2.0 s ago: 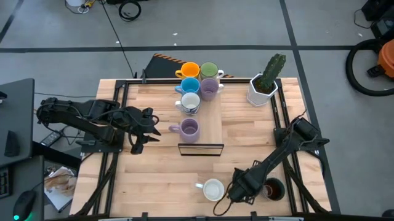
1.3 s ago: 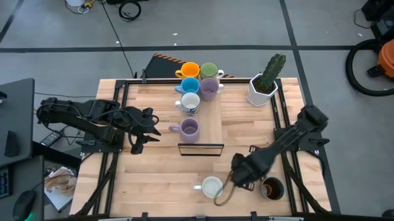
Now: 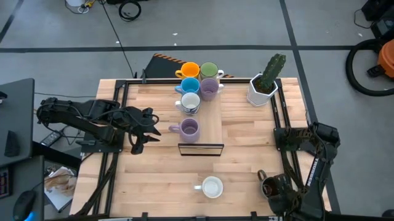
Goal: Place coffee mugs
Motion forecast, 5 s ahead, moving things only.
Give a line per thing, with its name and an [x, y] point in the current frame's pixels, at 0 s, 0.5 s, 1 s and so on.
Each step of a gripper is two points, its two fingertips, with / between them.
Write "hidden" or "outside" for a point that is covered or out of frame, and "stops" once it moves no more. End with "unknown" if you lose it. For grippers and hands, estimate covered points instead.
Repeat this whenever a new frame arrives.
dark green mug: [271, 187] [266, 183] [261, 179] [256, 175] [252, 171] [247, 167] [246, 164] [248, 155] [244, 133] [231, 116] [218, 111]
robot's right gripper: [285, 198]/[282, 191] [279, 197]/[278, 194] [260, 191]/[260, 190] [239, 179]/[241, 176] [240, 177]/[243, 169] [253, 179]/[252, 170] [254, 175]/[251, 170] [252, 168]/[251, 166] [247, 141]/[247, 139] [234, 120]/[233, 118] [222, 116]/[221, 114]

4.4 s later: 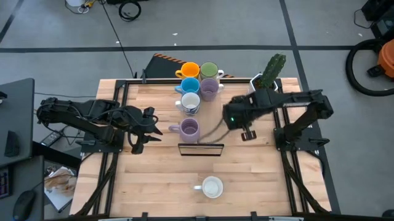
dark green mug: [233, 117] [221, 112] [213, 110] stops
robot's right gripper: [237, 123]/[237, 122] [223, 115]/[223, 114] [218, 118]/[217, 116] [217, 120]/[216, 117] [215, 119]/[214, 114] [217, 119]/[215, 113] [221, 116]/[219, 106] [224, 106]/[222, 96] [229, 101]/[227, 93] [226, 103]/[223, 96] [227, 109]/[225, 103]

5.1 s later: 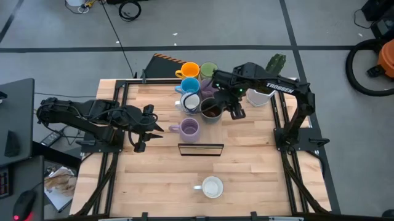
robot's right gripper: [227, 111]/[225, 105] [225, 116]/[226, 109] [224, 114]/[225, 108] [225, 112]/[226, 109] [224, 107]/[225, 104] [223, 108]/[224, 104] [225, 108]/[226, 100] [210, 97]/[210, 88] [207, 98]/[206, 87] [208, 103]/[207, 91] [206, 96]/[206, 84]

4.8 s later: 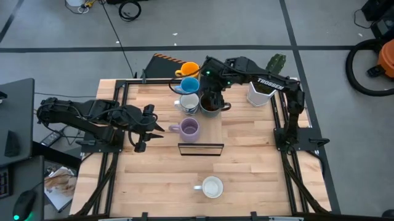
white mug: [212, 187] [212, 187] [212, 187] [212, 187] [212, 187] [211, 187] [210, 186] [209, 185] [206, 182] [205, 181] [202, 180]
robot's left gripper: [165, 131]/[164, 137] [165, 131]/[164, 137] [164, 134]/[163, 140] [158, 164]/[156, 169] [164, 183]/[162, 189] [181, 192]/[179, 197] [191, 182]/[190, 187] [196, 190]/[194, 195] [196, 193]/[194, 198] stops
robot's right gripper: [208, 99]/[207, 87] [205, 116]/[202, 102] [209, 169]/[204, 155] [206, 189]/[205, 175] [211, 191]/[211, 178] [223, 198]/[223, 186] [225, 200]/[226, 189] [221, 191]/[224, 180] [216, 176]/[220, 166] [220, 176]/[224, 166] [213, 187]/[216, 176]

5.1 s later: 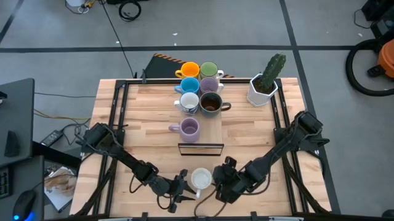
robot's left gripper: [196, 196]/[195, 201] [198, 192]/[197, 197] [189, 196]/[187, 201] [185, 191]/[183, 196] [184, 190]/[183, 195] [184, 191]/[182, 196] [184, 191]/[182, 196] [183, 191]/[182, 196] [183, 190]/[181, 195] [181, 194]/[180, 198] [172, 207]/[170, 211]
robot's right gripper: [212, 183]/[215, 173] [207, 171]/[210, 161] [213, 185]/[217, 175] [203, 196]/[207, 186] [200, 194]/[206, 185] [216, 187]/[222, 178] [222, 183]/[226, 174] [213, 182]/[218, 173] [207, 185]/[212, 175] [206, 181]/[210, 173] [208, 177]/[209, 175]

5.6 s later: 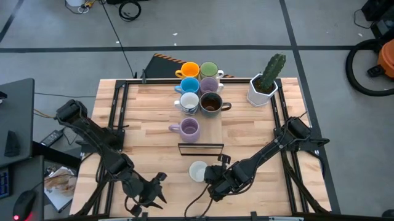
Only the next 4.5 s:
white mug: [199, 172] [201, 171] [202, 165] [207, 152] [210, 144] [212, 135] [213, 130] stops
robot's left gripper: [166, 204]/[163, 209] [164, 201]/[160, 206] [161, 200]/[158, 205] [160, 202]/[156, 207] [160, 202]/[157, 207] [160, 202]/[157, 207] [160, 202]/[157, 207] [160, 202]/[157, 207] [163, 189]/[159, 194] [163, 152]/[161, 157]
robot's right gripper: [211, 177]/[212, 174] [212, 176]/[213, 173] [214, 170]/[214, 167] [219, 152]/[219, 149] [221, 141]/[221, 138] [225, 134]/[225, 131] [222, 134]/[222, 131] [221, 134]/[221, 130] [225, 132]/[225, 128] [232, 126]/[233, 117]

